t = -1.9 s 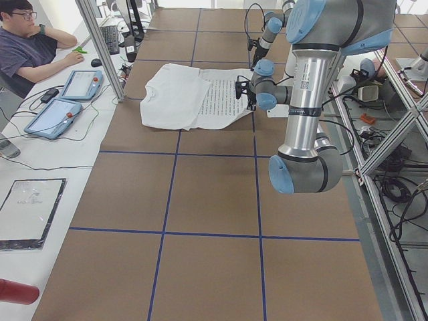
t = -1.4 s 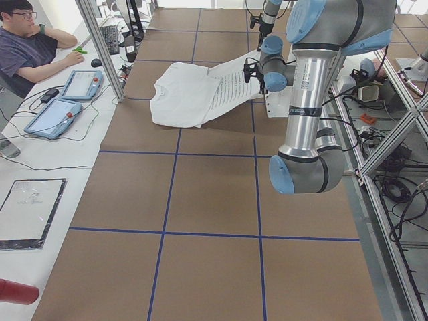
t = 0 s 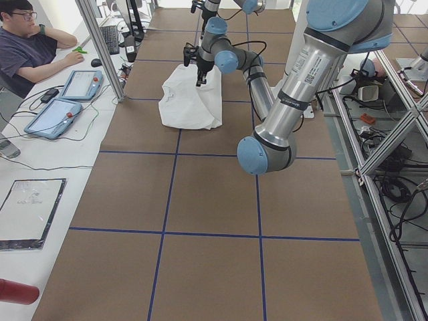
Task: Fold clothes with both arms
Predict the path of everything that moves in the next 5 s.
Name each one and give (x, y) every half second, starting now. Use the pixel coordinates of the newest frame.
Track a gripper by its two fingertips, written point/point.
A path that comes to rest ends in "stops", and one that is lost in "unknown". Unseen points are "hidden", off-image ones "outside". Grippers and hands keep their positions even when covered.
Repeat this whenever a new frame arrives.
white T-shirt: (192, 96) (191, 97) (191, 98) (191, 98) (191, 98) (191, 98) (191, 98) (191, 98) (188, 101) (181, 110) (174, 119)
robot's left gripper: (199, 85)/(199, 85) (183, 104)/(183, 104) (177, 114)/(177, 114) (177, 115)/(177, 115) (190, 116)/(191, 103) (212, 124)/(213, 111) (214, 123)/(214, 115) (214, 121)/(214, 121) (211, 126)/(211, 126) (181, 141)/(181, 141) (145, 145)/(145, 145)
robot's right gripper: (203, 39)/(203, 38) (190, 47)/(190, 47) (186, 57)/(186, 56) (186, 59)/(187, 58) (188, 62)/(189, 54) (188, 62)/(189, 52) (189, 61)/(189, 52) (189, 62)/(190, 52) (190, 63)/(190, 54) (191, 66)/(191, 57) (192, 67)/(192, 59)

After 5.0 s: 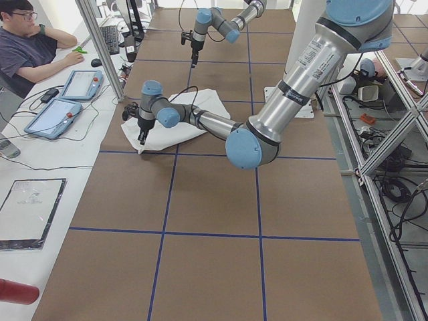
white T-shirt: (174, 120) (173, 122) (172, 124) (172, 124) (172, 124) (172, 124) (180, 119) (195, 110) (199, 108) stops
robot's left gripper: (144, 145)/(144, 144) (144, 140)/(146, 134) (153, 135)/(157, 121) (159, 132)/(163, 118) (159, 131)/(163, 117) (159, 131)/(163, 117) (160, 131)/(164, 117) (161, 132)/(165, 118) stops
robot's right gripper: (192, 67)/(192, 59) (196, 77)/(198, 69) (201, 89)/(207, 82) (203, 91)/(210, 85) (205, 91)/(209, 88) (207, 91)/(207, 90) (210, 87)/(210, 87) (232, 75)/(232, 75) (241, 75)/(241, 75) (234, 77)/(236, 70) (210, 83)/(213, 72)

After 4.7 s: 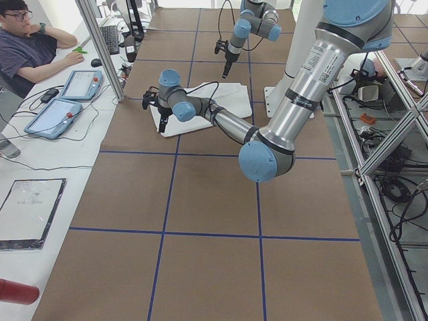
robot's right gripper: (222, 78)/(226, 68) (200, 91)/(204, 80) (188, 102)/(192, 90) (183, 106)/(185, 94) (183, 107)/(185, 94) (183, 107)/(184, 94) (180, 102)/(180, 88) (176, 93)/(175, 79) (173, 88)/(172, 75) (180, 95)/(180, 82) (190, 99)/(191, 88)

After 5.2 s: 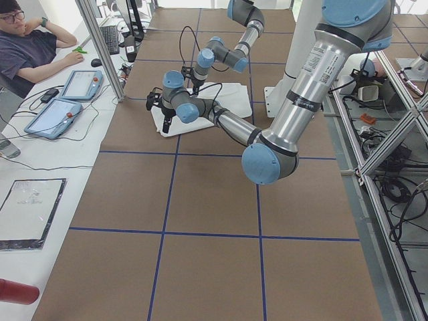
robot's right gripper: (192, 97)/(193, 89) (198, 99)/(198, 93) (200, 99)/(200, 94) (199, 96)/(199, 95) (192, 90)/(192, 89) (191, 91)/(191, 86) (198, 89)/(197, 82) (208, 90)/(207, 80) (213, 89)/(212, 76) (217, 82)/(215, 69) (213, 91)/(212, 79)

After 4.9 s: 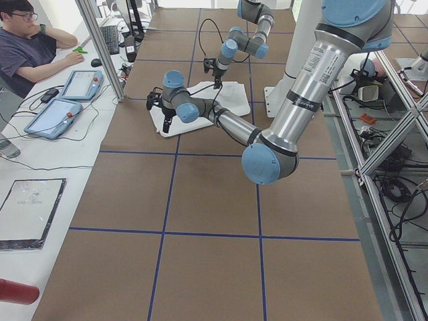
robot's left gripper: (166, 132)/(170, 118) (166, 132)/(170, 118) (167, 132)/(171, 118) (167, 132)/(171, 118) (167, 131)/(172, 117) (167, 131)/(172, 117) (185, 126)/(186, 111) (219, 121)/(217, 107) (240, 119)/(234, 107) (246, 118)/(239, 108) (247, 116)/(241, 106)
robot's right gripper: (215, 87)/(214, 75) (211, 95)/(210, 83) (211, 92)/(211, 80) (211, 90)/(210, 78) (215, 83)/(213, 70) (218, 77)/(216, 64) (214, 76)/(212, 64) (213, 71)/(211, 62) stops

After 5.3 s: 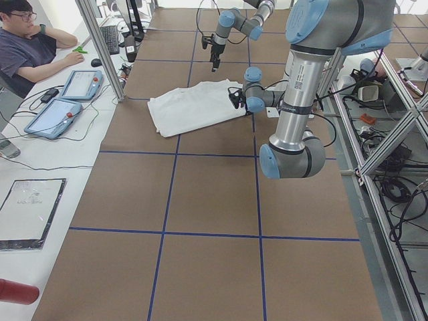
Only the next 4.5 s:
robot's left gripper: (246, 115)/(242, 107) (248, 114)/(244, 107) (246, 109)/(246, 109) (241, 109)/(241, 109) stops
robot's right gripper: (213, 71)/(211, 62) (213, 71)/(211, 62) (213, 71)/(211, 62) (215, 73)/(215, 65) (222, 77)/(225, 69) (228, 80)/(233, 73) (233, 84)/(238, 78) (231, 87)/(237, 81) stops

